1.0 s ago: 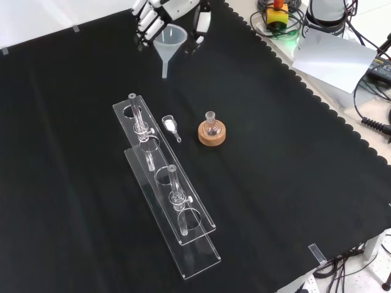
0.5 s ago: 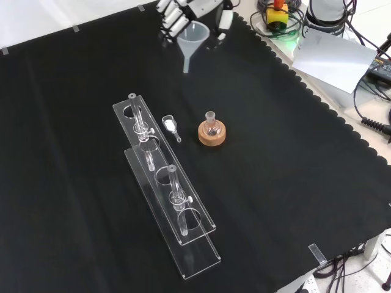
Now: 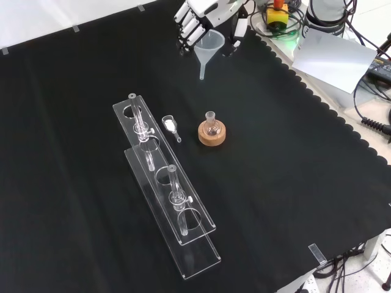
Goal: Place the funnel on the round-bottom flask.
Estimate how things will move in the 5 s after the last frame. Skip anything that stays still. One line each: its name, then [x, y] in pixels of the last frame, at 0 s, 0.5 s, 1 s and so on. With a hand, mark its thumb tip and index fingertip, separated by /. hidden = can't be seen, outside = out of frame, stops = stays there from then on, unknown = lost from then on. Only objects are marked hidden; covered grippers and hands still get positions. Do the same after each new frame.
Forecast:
translucent plastic funnel: [207, 49] [213, 60] [222, 74] [221, 80] [218, 87] [216, 89] [215, 91] [214, 92] [213, 94] stops
white five-fingered robot hand: [227, 53]/[186, 51] [231, 63]/[192, 63] [239, 77]/[202, 80] [239, 83]/[202, 87] [235, 89]/[198, 94] [234, 93]/[196, 97] [233, 94]/[195, 99] [232, 95]/[195, 100] [231, 96]/[194, 102] stops

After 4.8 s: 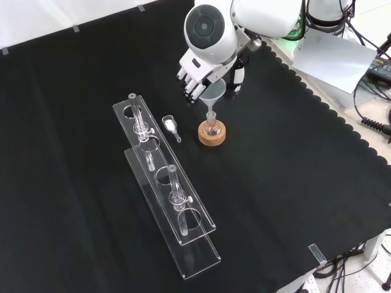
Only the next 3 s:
translucent plastic funnel: [211, 94] [211, 95] [212, 100] [212, 101] [213, 100] [211, 103] [210, 104]
white five-fingered robot hand: [229, 96]/[192, 103] [229, 98]/[192, 104] [230, 101]/[194, 108] [230, 103]/[194, 109] [231, 103]/[192, 109] [235, 101]/[189, 107] [236, 94]/[186, 97]

